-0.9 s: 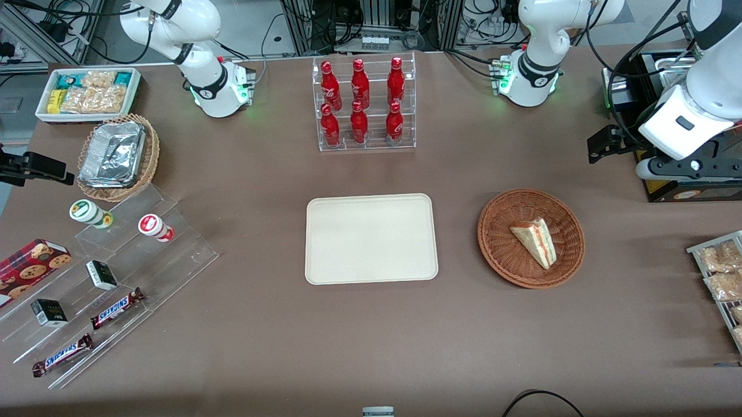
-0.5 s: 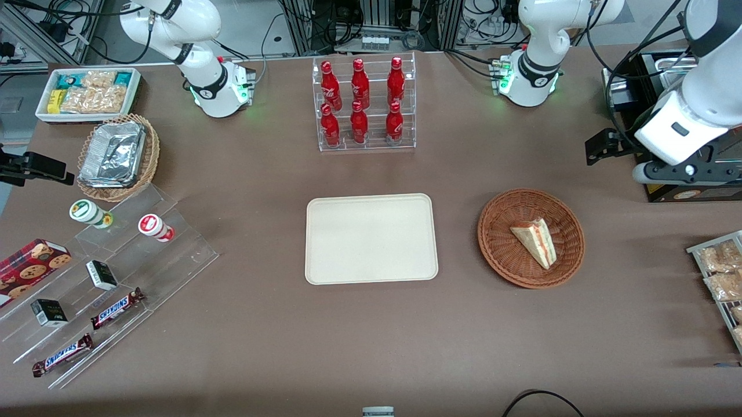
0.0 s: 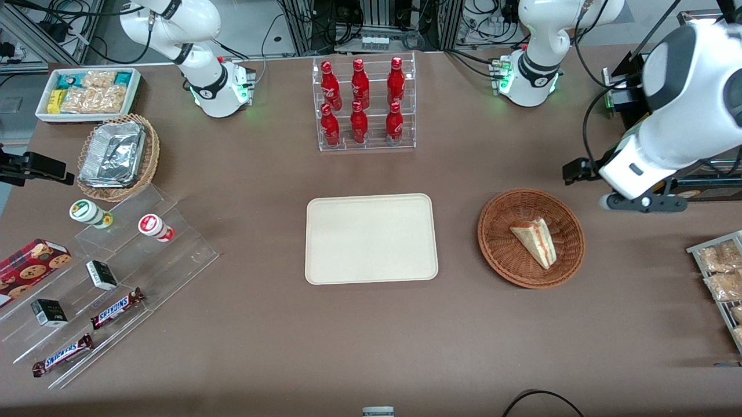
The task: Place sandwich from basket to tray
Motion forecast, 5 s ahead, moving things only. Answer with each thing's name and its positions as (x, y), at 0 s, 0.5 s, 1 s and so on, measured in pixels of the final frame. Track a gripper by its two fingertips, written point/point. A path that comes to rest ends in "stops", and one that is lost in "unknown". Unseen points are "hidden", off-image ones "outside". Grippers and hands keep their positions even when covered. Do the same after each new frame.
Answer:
triangular sandwich: (536, 241) (536, 241) (536, 241) (536, 241) (536, 241) (536, 241) (537, 241) (540, 241) (493, 246) (425, 245) (390, 242)
gripper: (567, 182)/(610, 183) (548, 204)/(586, 205) (539, 221)/(572, 213) (536, 228)/(558, 209) (525, 236)/(545, 215) (524, 243)/(545, 222) (528, 234)/(539, 224) (538, 229)/(543, 225) (494, 233)/(499, 231) (422, 227)/(428, 226) (384, 224)/(390, 223)

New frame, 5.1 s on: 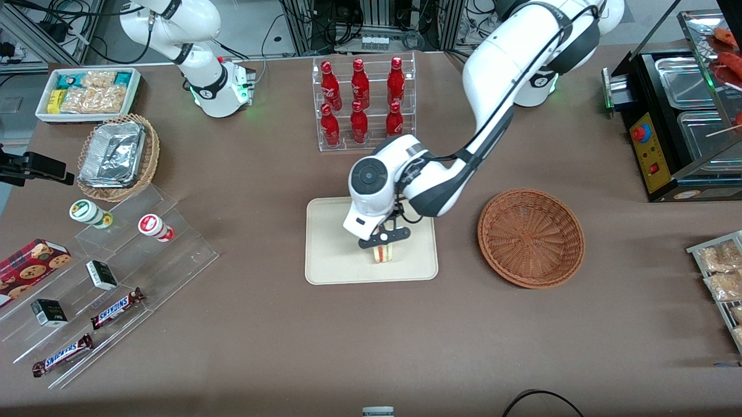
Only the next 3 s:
gripper: (378, 224)/(383, 222) (370, 226)/(375, 224) (364, 229)/(378, 224) (359, 232)/(389, 220) (385, 232)/(420, 223) (457, 235)/(497, 232) (506, 223)/(547, 226)

